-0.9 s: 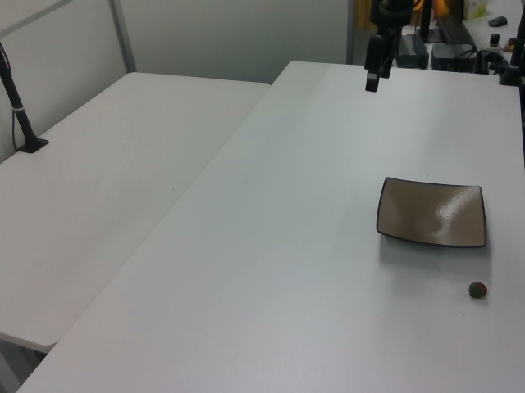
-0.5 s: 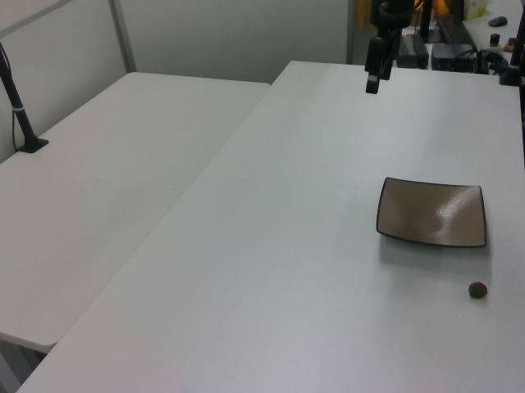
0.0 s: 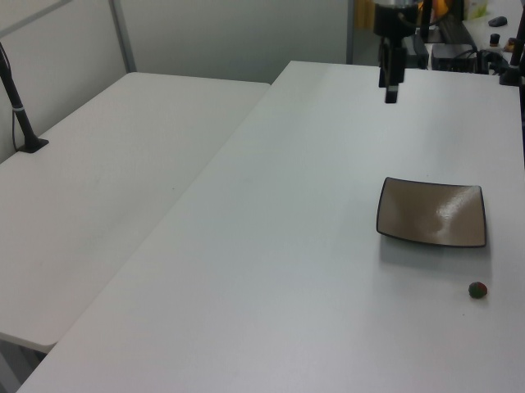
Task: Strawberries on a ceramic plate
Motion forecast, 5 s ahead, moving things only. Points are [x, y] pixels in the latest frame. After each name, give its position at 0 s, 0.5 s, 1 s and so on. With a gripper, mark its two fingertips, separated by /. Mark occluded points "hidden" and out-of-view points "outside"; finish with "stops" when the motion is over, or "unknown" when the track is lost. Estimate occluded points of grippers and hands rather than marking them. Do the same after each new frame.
red strawberry: [477, 290] [477, 290] [477, 290] [477, 290] [477, 290] [477, 290] [477, 290] [477, 290] [481, 292] [469, 289] [455, 259]
gripper: [385, 89]/[391, 103] [400, 115]/[419, 128] [436, 151]/[468, 164] [464, 190]/[503, 205] [469, 238]/[506, 261] [467, 269]/[506, 295] [465, 278]/[501, 302] [471, 285]/[501, 304] [480, 291]/[493, 300] [470, 288]/[483, 299] [451, 264]/[462, 276]

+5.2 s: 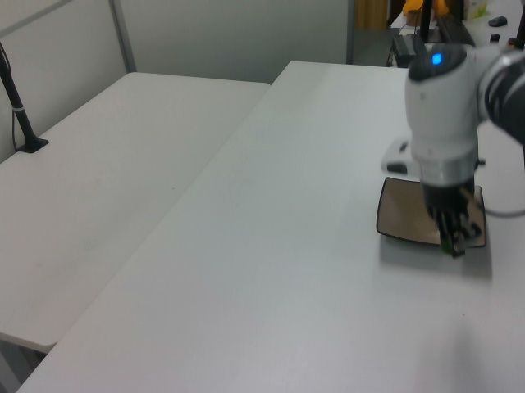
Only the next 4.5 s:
red strawberry: [450, 246] [434, 176] [424, 154] [432, 176] [424, 201] [425, 214] [425, 218] stops
gripper: [448, 242]/[457, 253] [436, 173]/[441, 183] [427, 153]/[429, 161] [437, 176]/[439, 185] [424, 202]/[425, 210] [427, 210]/[428, 222] [418, 190]/[412, 215] [398, 138]/[386, 160] [399, 91]/[383, 108] [393, 77]/[382, 93]

